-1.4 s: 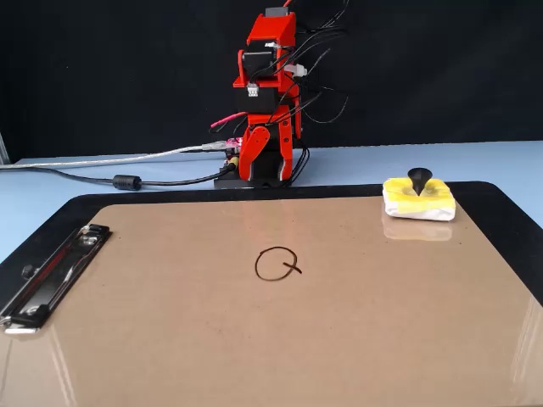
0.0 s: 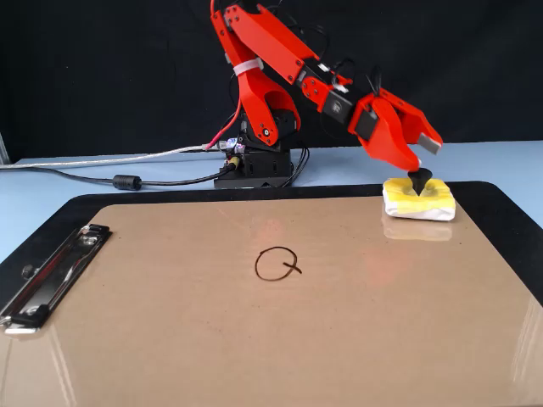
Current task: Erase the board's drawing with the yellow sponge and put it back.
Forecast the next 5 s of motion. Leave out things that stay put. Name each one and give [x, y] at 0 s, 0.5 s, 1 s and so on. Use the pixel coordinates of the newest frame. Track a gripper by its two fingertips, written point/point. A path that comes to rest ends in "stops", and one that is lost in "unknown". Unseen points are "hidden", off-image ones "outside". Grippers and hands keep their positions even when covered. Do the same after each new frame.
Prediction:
yellow sponge with black knob: [419, 198] [419, 198] [406, 194] [370, 169] [294, 183] [264, 230] [264, 241] [259, 262] [240, 266] [252, 238] [271, 249]
red robot gripper: [417, 169]/[438, 152] [417, 192]/[434, 174] [417, 194]/[430, 182] [383, 172]/[397, 164] [293, 188]/[311, 186] [256, 234]/[275, 235] [253, 244]/[271, 245] [246, 266]/[265, 267] [223, 266]/[243, 267] [238, 239]/[256, 241] [260, 251]/[279, 251]

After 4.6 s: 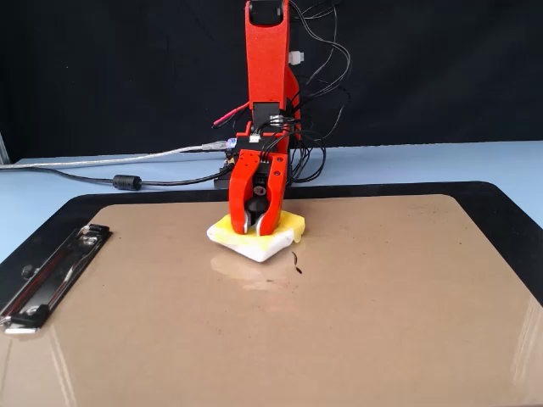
yellow sponge with black knob: [256, 231] [275, 254] [305, 270] [291, 233] [283, 260] [275, 269] [377, 205] [421, 196] [429, 201] stops
red robot gripper: [243, 233]/[260, 235] [265, 255]/[283, 255] [300, 272]/[319, 272] [285, 236]/[302, 235] [275, 262]/[294, 262] [264, 272]/[283, 273] [379, 209]/[396, 203] [434, 202]/[447, 192] [444, 188]/[466, 169] [305, 149]/[344, 143] [252, 171]/[291, 172]

